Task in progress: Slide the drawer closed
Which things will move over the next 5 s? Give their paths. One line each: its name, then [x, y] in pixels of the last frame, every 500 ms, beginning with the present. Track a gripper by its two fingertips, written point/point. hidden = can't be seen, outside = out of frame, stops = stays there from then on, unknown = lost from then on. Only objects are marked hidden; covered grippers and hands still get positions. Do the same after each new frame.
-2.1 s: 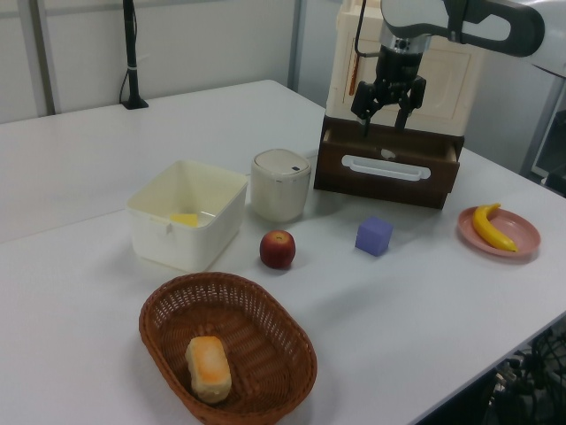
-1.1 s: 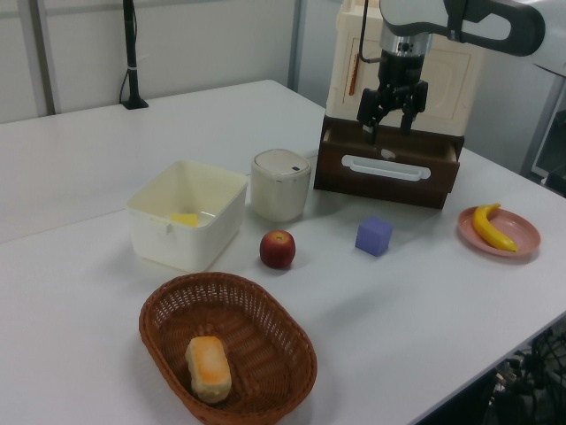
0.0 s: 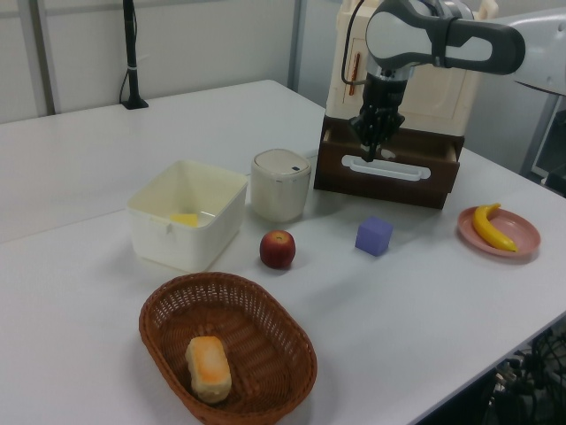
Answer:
gripper: [368, 160]/[367, 160] [361, 169]/[360, 169] [352, 181]/[351, 182] [349, 194]/[349, 194] [362, 191]/[362, 191] [367, 184]/[366, 184] [370, 177]/[369, 177] [370, 182]/[369, 182] [370, 181]/[370, 181] [372, 177]/[371, 177] [373, 171]/[373, 170]

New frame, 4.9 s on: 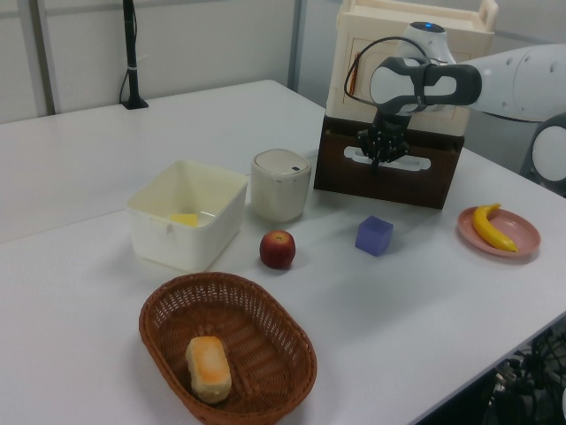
gripper: [373, 171]/[373, 171] [373, 167]/[372, 166] [371, 164]/[371, 164] [377, 163]/[376, 163] [380, 160]/[380, 160] [383, 157]/[383, 157] [380, 160]/[380, 160] [334, 186]/[334, 186] [315, 164]/[314, 164] [340, 139]/[323, 141] [373, 127]/[335, 135]

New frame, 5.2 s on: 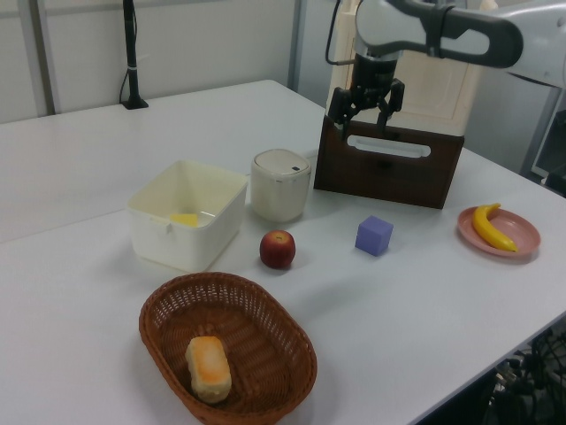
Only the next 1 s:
gripper: [379, 132]/[342, 139] [400, 128]/[363, 132] [407, 124]/[370, 127]

